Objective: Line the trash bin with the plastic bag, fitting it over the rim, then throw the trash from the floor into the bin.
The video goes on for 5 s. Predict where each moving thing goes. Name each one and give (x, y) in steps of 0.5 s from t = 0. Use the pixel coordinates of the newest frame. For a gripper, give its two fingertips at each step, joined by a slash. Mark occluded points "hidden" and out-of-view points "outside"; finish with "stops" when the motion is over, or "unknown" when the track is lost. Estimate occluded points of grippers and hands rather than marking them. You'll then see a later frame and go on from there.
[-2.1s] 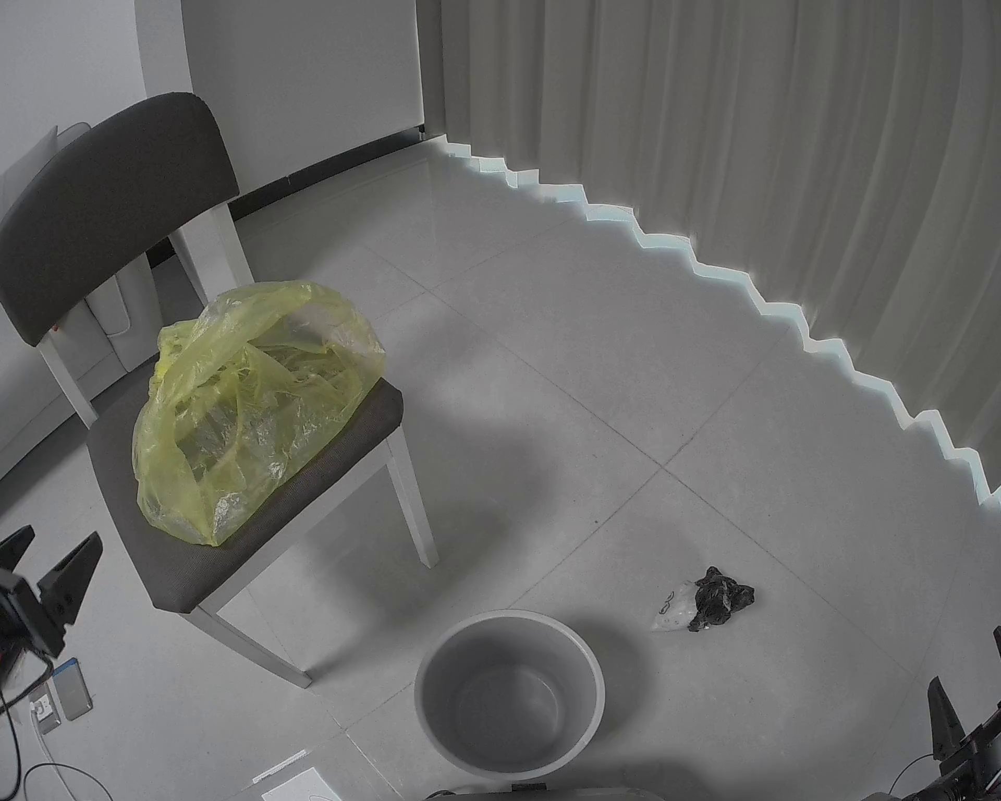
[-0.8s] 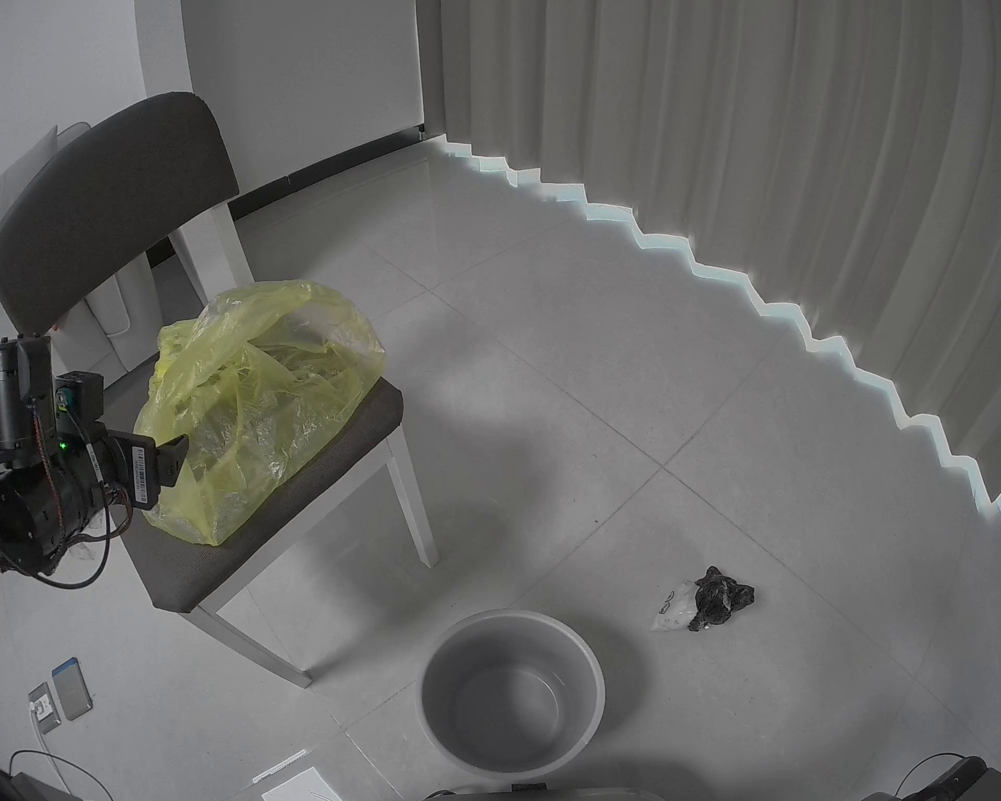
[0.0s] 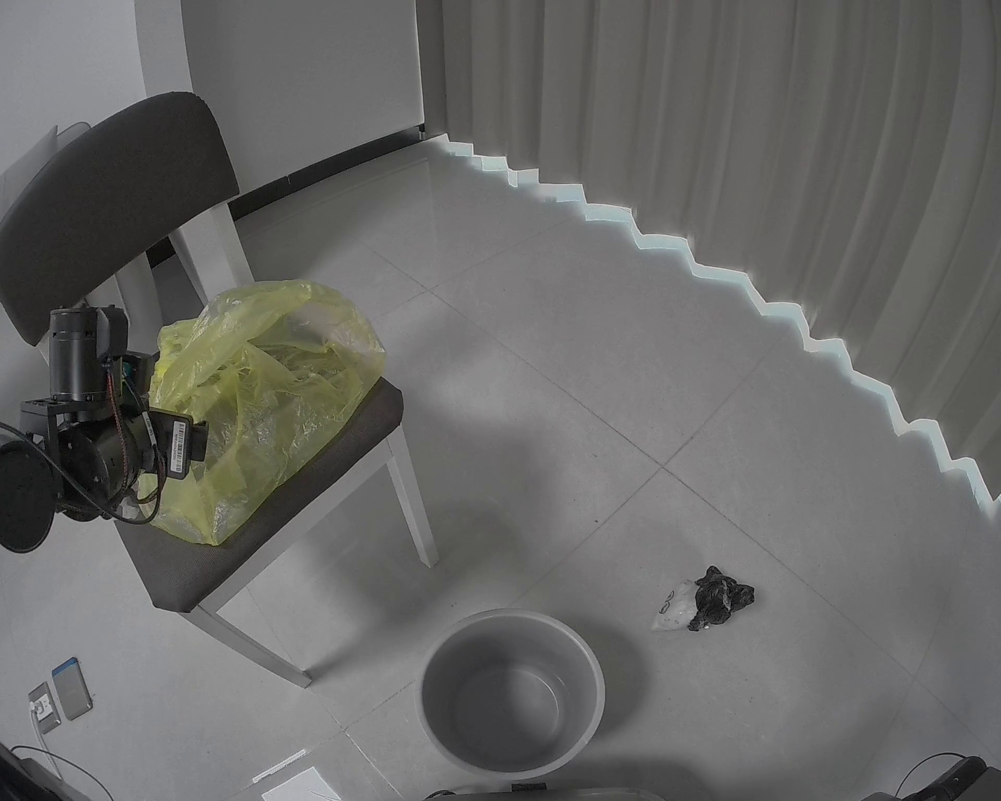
yellow plastic bag: (253, 404) (255, 402) (255, 399) (261, 388) (331, 307) (417, 238) (432, 253) (403, 285) (390, 282) (383, 284) (393, 296)
robot's left gripper: (124, 414)/(205, 434) (130, 404)/(206, 421) (161, 415)/(168, 417) (158, 361)/(162, 361) (188, 188)/(194, 188) (244, 133)/(250, 134) (264, 117)/(270, 117) (246, 111)/(252, 111) (230, 100)/(236, 100) stops
robot's right gripper: outside outside (998, 471)/outside outside outside (885, 199)/(924, 228) (744, 255)/(808, 271) (655, 416)/(732, 396) (611, 347)/(685, 361) (583, 362)/(654, 382) (598, 381)/(602, 382)

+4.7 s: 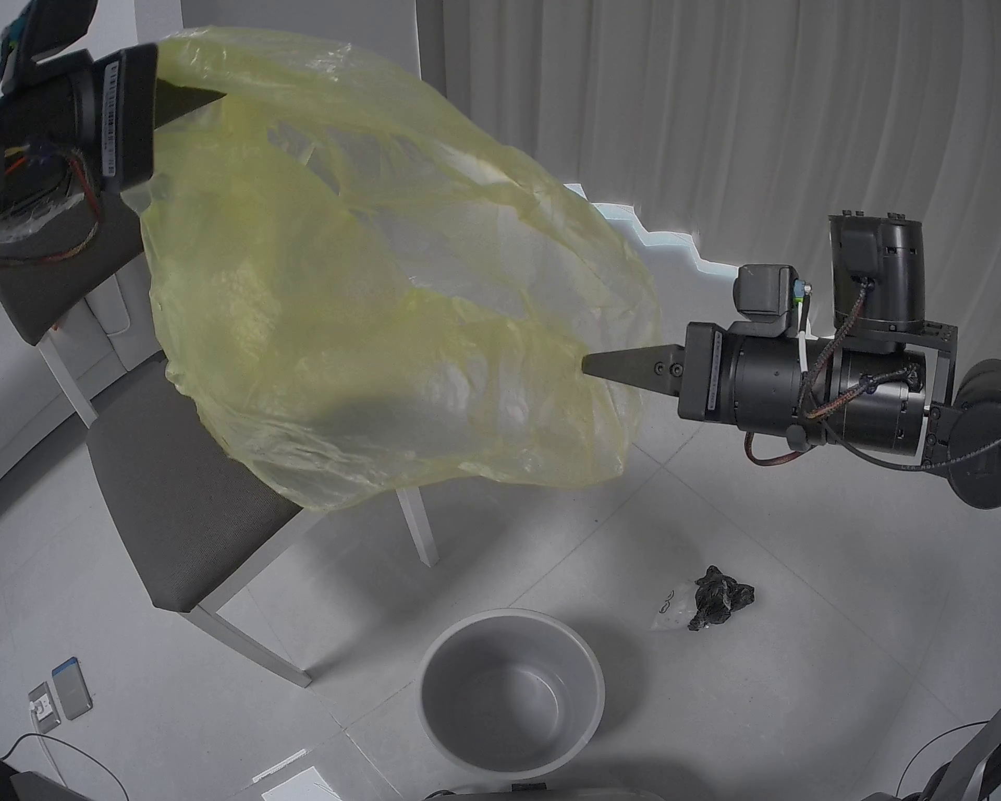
yellow plastic bag: (380, 283) (399, 302) (494, 446) (513, 540) (529, 612) (530, 599) (535, 594) (541, 604) (531, 612) (527, 635) (529, 650)
crumpled black and white wrapper: (704, 601) (704, 601) (704, 601) (703, 597) (701, 587) hidden hidden (696, 559) hidden hidden hidden
robot's left gripper: (227, 93)/(233, 93) (234, 119)/(240, 118) (317, 353)/(323, 353) (378, 555)/(383, 555) (399, 570)/(405, 571) (400, 557)/(406, 557) (435, 571)/(439, 571) (450, 574)/(454, 573) (433, 593)/(437, 592) (425, 642)/(428, 641) (421, 656)/(425, 656)
robot's right gripper: (589, 365)/(630, 376) (612, 395)/(616, 395) (684, 464)/(687, 464) (695, 570)/(699, 569) (684, 592)/(688, 591) (664, 566)/(668, 565) (650, 588)/(654, 587) (644, 597)/(648, 596) (622, 600)/(625, 599) (621, 626)/(624, 625) (626, 638)/(630, 637)

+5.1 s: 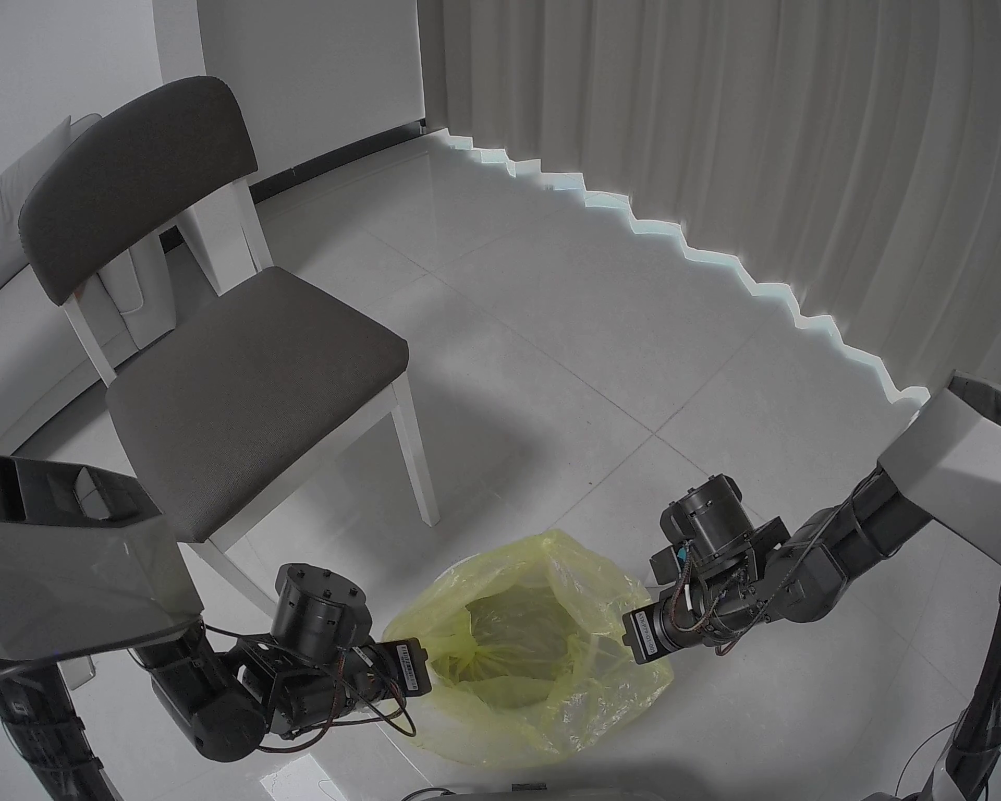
yellow plastic bag: (530, 651) (529, 671) (522, 643) (515, 615) stops
robot's left gripper: (421, 659)/(425, 659) (415, 679)/(419, 679) (418, 633)/(421, 632) (403, 607)/(407, 607) (404, 617)/(407, 616) (402, 615)/(405, 614) (402, 616)/(405, 615) (403, 606)/(407, 605) (405, 605)/(408, 604) (373, 616)/(438, 598) (340, 623)/(409, 616)
robot's right gripper: (628, 640)/(631, 639) (633, 658)/(636, 657) (625, 606)/(628, 605) (618, 586)/(621, 585) (591, 597)/(646, 588) (596, 579)/(659, 570) (613, 584)/(617, 584) (611, 582)/(615, 582) (598, 573)/(661, 564) (513, 585)/(581, 564) (470, 648)/(539, 617)

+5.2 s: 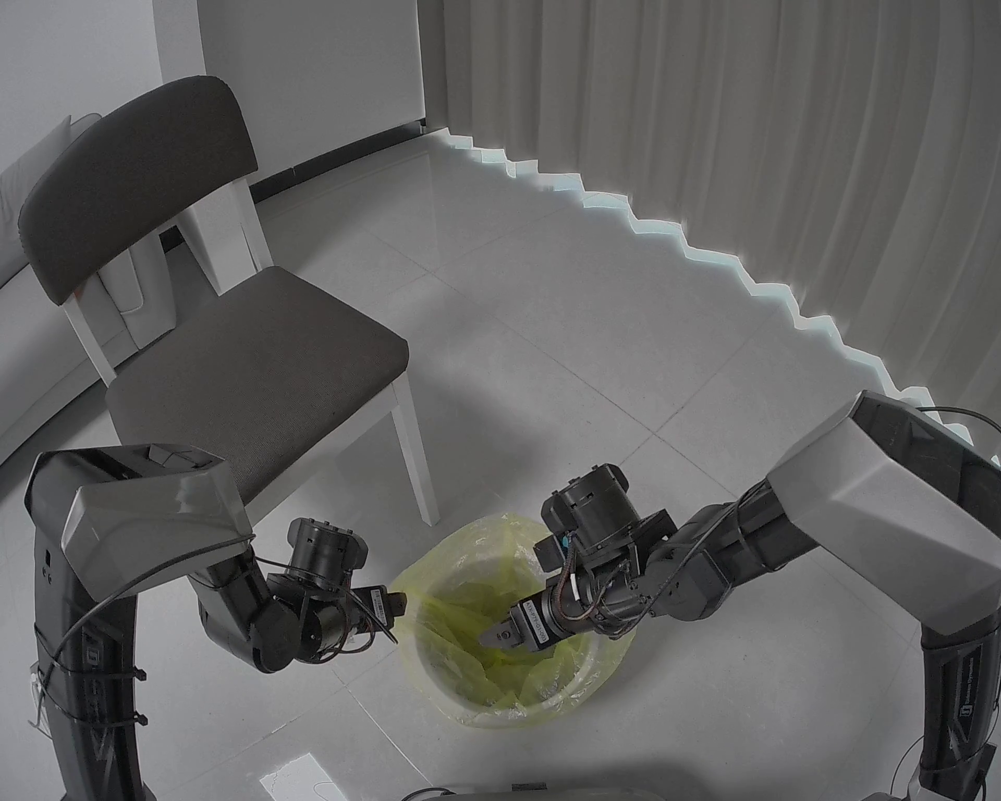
robot's left gripper: (335, 610)/(403, 604) (349, 588)/(416, 584) (344, 585)/(412, 579) (339, 575)/(409, 567) (343, 577)/(414, 571) (361, 571)/(429, 572) (366, 573)/(433, 575) (353, 552)/(425, 551) (334, 558)/(408, 557) (326, 554)/(402, 552) (336, 555)/(411, 551)
robot's right gripper: (486, 637)/(555, 608) (574, 581)/(639, 565) (615, 568)/(674, 551) (605, 591)/(661, 569) (602, 595)/(657, 571) (658, 558)/(714, 539) (699, 537)/(753, 523) (692, 538)/(745, 524) (610, 577)/(664, 552) (600, 603)/(652, 576) (640, 579)/(692, 556)

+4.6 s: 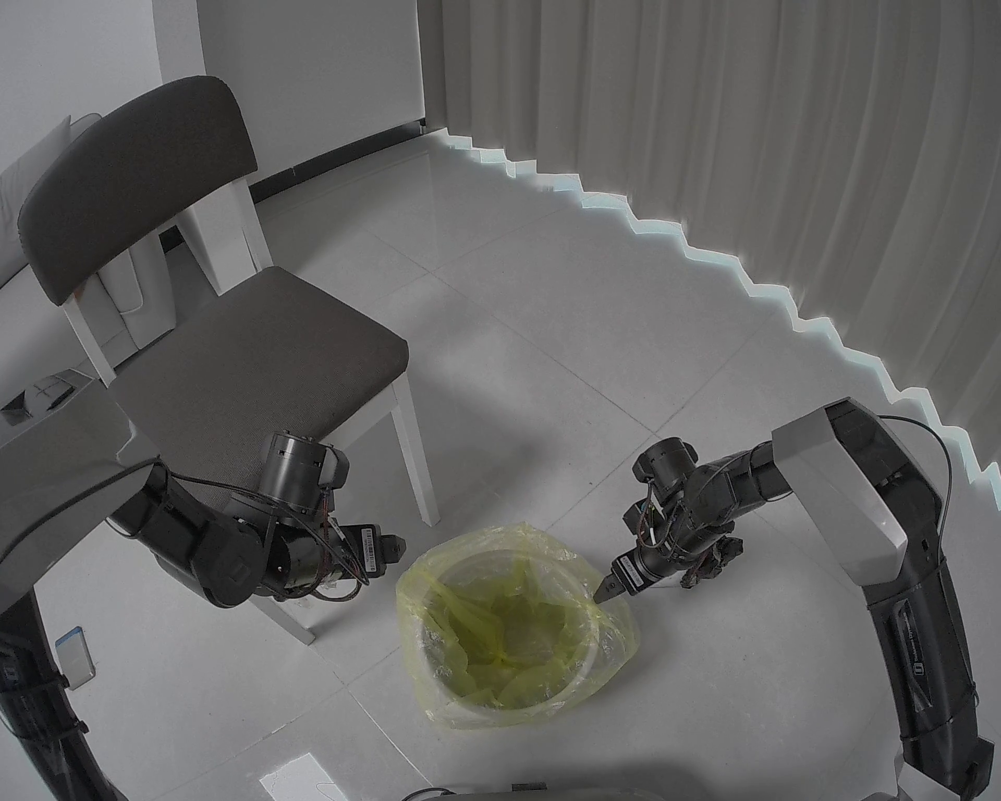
yellow plastic bag: (513, 627) (510, 612) (509, 600) (510, 596) (512, 621) (515, 629) stops
crumpled black and white wrapper: (696, 559) (692, 546) (689, 536) (689, 533) (695, 553) (696, 559) (696, 559) (695, 557) (682, 518) (639, 481) (551, 521)
robot's left gripper: (326, 554)/(402, 552) (336, 556)/(411, 552) (337, 545)/(411, 535) (335, 542)/(409, 533) (335, 548)/(408, 542) (337, 554)/(410, 549) (339, 559)/(411, 554) (339, 560)/(412, 555) (335, 557)/(408, 551) (303, 534)/(376, 525) (274, 508)/(349, 497)
robot's right gripper: (600, 599)/(652, 572) (650, 572)/(702, 551) (670, 517)/(721, 501) (681, 498)/(730, 483) (689, 511)/(737, 497) (681, 539)/(729, 522) (684, 554)/(731, 537) (705, 557)/(719, 551) (709, 538)/(712, 537) (672, 452)/(675, 450) (592, 540)/(595, 536)

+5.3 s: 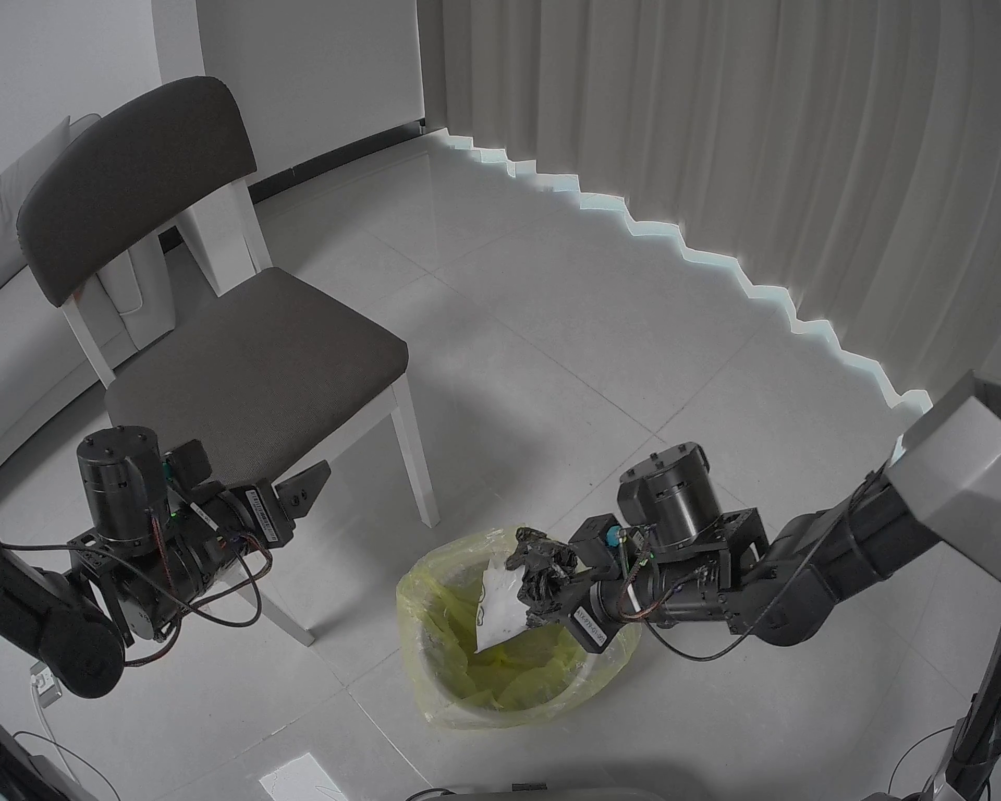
crumpled black and white wrapper: (526, 585) (522, 629) (521, 645) stops
robot's left gripper: (254, 490)/(328, 476) (247, 497)/(320, 482) (252, 503)/(324, 489) (252, 516)/(323, 501) (253, 522)/(323, 506) (254, 522)/(321, 506) (279, 531)/(346, 518) (301, 546)/(370, 536) (310, 550)/(379, 541) (332, 561)/(400, 555) (353, 570)/(419, 567)
robot's right gripper: (554, 592)/(557, 588) (539, 634)/(542, 630) (503, 656)/(545, 608) (571, 617)/(622, 567) (598, 621)/(645, 576) (603, 609)/(647, 568) (599, 601)/(642, 561) (586, 588)/(629, 550) (602, 626)/(644, 588) (619, 578)/(664, 538) (633, 555)/(680, 516)

